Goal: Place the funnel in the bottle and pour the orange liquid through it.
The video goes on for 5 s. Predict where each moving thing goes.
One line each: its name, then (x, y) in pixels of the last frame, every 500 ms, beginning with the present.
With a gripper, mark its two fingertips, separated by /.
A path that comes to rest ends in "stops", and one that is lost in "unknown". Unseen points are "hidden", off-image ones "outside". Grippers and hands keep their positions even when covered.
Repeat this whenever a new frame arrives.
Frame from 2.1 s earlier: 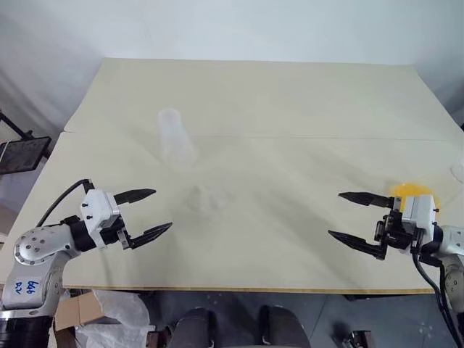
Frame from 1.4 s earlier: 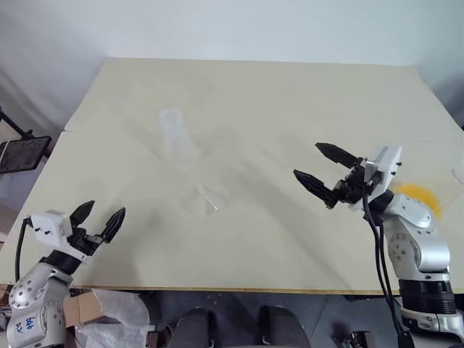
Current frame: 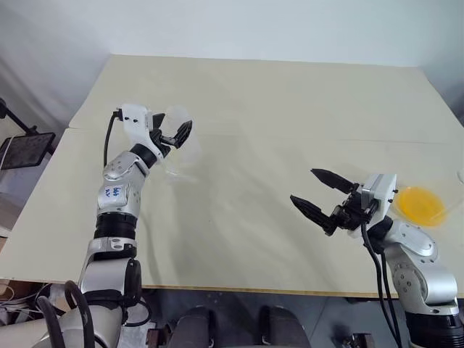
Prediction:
translucent plastic bottle: (181, 140) (213, 149) (266, 165) (289, 181) (288, 174) stops
clear funnel: (178, 170) hidden hidden (173, 187) hidden (170, 194) (175, 195) (173, 195) (176, 190) (212, 158) (266, 133)
left gripper: (165, 113)/(192, 120) (204, 127)/(226, 138) (271, 144)/(282, 165) (298, 156)/(307, 187) (254, 140)/(265, 173) (169, 158)/(188, 182) (123, 204)/(145, 222) (148, 187)/(167, 202) (175, 180)/(179, 187) (213, 149)/(216, 153) (268, 128)/(273, 134)
right gripper: (310, 170)/(290, 196) (328, 179)/(304, 205) (355, 193)/(328, 219) (365, 199)/(333, 222) (352, 189)/(322, 215) (314, 185)/(297, 220) (280, 205)/(276, 247) (291, 204)/(283, 242) (304, 204)/(291, 240) (341, 200)/(316, 230) (369, 190)/(333, 215)

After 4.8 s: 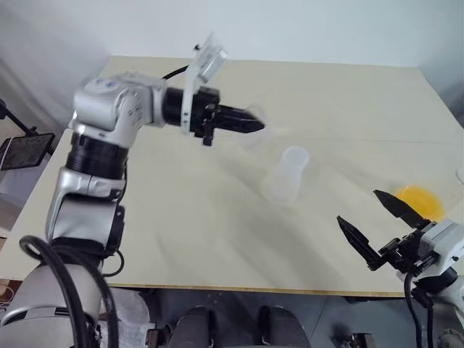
clear funnel: (257, 125) (279, 143) (289, 148) (296, 149) stops
left gripper: (261, 122)/(265, 127) (279, 137)/(284, 143) (288, 133)/(298, 147) (294, 120)/(308, 141) (267, 113)/(276, 141) (198, 109)/(213, 138) (201, 164)/(212, 194) (202, 183)/(212, 213) (202, 183)/(213, 213) (206, 180)/(218, 212) (224, 180)/(232, 219)
right gripper: (373, 191)/(337, 216) (364, 190)/(326, 214) (359, 189)/(321, 212) (357, 189)/(319, 211) (360, 184)/(320, 207) (405, 174)/(361, 189) (454, 219)/(434, 230) (463, 196)/(459, 202) (463, 172)/(453, 178) (463, 158)/(440, 163) (463, 156)/(438, 156)

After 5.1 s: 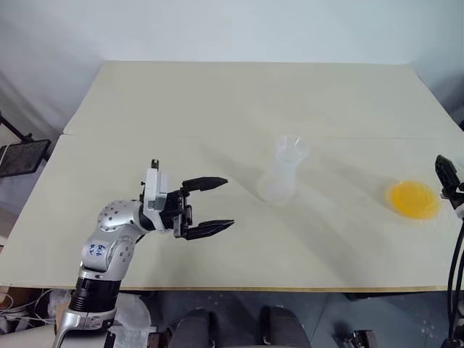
clear glass conical flask: (431, 189) (421, 178) (378, 156) (362, 145) (349, 136) (354, 123) (356, 114) (358, 109) (359, 104) (359, 99) (364, 96)
left gripper: (228, 181)/(235, 221) (225, 175)/(234, 213) (221, 170)/(232, 205) (217, 168)/(232, 200) (220, 167)/(236, 198) (221, 166)/(238, 196) (222, 166)/(240, 196) (223, 166)/(241, 195) stops
right gripper: (463, 156)/(439, 154) (460, 150)/(427, 151) (412, 127)/(373, 133) (373, 115)/(339, 132) (335, 108)/(312, 132) (331, 105)/(314, 136) (326, 104)/(314, 138) (323, 104)/(313, 138) (319, 104)/(312, 138) (316, 101)/(310, 136) (321, 101)/(315, 135)

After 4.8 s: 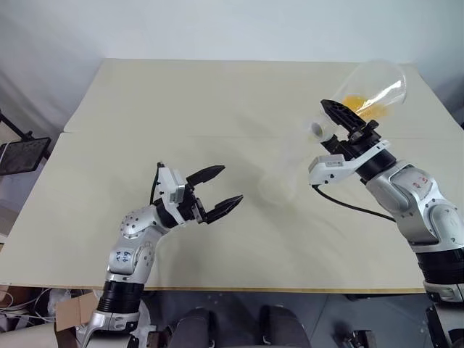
clear glass conical flask: (363, 96) (365, 96) (361, 97) (360, 97) (362, 95) (364, 92) (365, 90) (365, 89) (365, 88) (366, 85) (366, 84)

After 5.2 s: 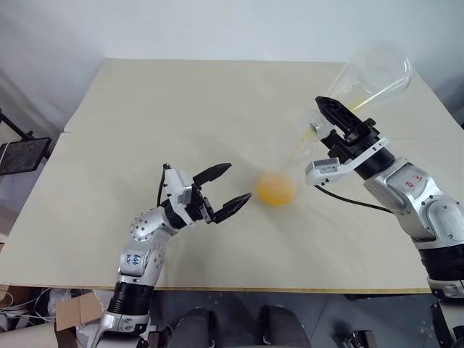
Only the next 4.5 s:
clear glass conical flask: (366, 83) (366, 83) (364, 88) (357, 100) (398, 123) (435, 181) (452, 202) (455, 215) hidden hidden
left gripper: (232, 164)/(252, 193) (232, 163)/(252, 192) (232, 163)/(252, 192) (233, 163)/(252, 192) (231, 163)/(250, 194) (233, 163)/(251, 193) (234, 161)/(252, 191) (233, 162)/(250, 191) (213, 178)/(227, 208) (201, 187)/(213, 217)
right gripper: (315, 98)/(313, 131) (315, 97)/(313, 131) (316, 98)/(312, 133) (318, 101)/(310, 137) (431, 94)/(382, 103) (463, 154)/(460, 151) (463, 180)/(463, 176) (463, 202)/(463, 203) (399, 203)/(387, 224) (360, 204)/(341, 236)

